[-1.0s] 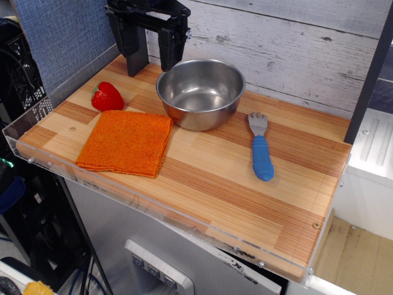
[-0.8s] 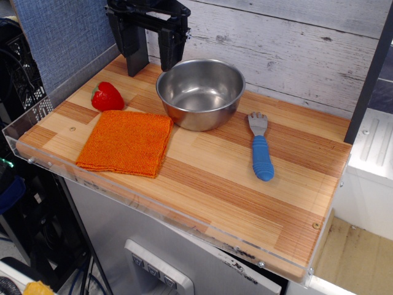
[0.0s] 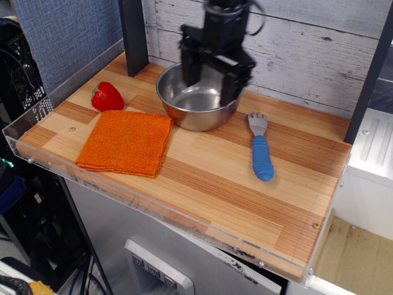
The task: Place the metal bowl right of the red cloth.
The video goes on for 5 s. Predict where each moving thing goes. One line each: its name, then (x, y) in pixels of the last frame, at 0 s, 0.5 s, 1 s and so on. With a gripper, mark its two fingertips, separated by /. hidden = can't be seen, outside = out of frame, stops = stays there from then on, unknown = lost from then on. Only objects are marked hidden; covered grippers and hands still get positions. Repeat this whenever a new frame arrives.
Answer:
metal bowl: (201, 94) (201, 94) (199, 94) (190, 94) (146, 71) (109, 54) (149, 78) (159, 120) (177, 146) (186, 161) (186, 163)
orange-red cloth: (127, 143) (127, 143) (127, 143) (121, 145) (115, 149) stops
black robot gripper: (191, 84)/(226, 104) (204, 102)/(237, 123) (212, 112)/(227, 124) (211, 114)/(219, 121) (172, 79)/(179, 84) (137, 61)/(146, 67) (179, 103)/(189, 108) (188, 143)/(197, 148) (203, 173)/(212, 179) (209, 191)/(218, 196) (206, 194)/(218, 200)

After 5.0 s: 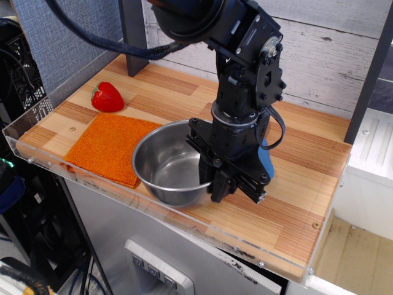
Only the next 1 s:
black robot gripper: (206, 194)/(218, 200) (170, 147)/(200, 164) (133, 99)/(181, 128)

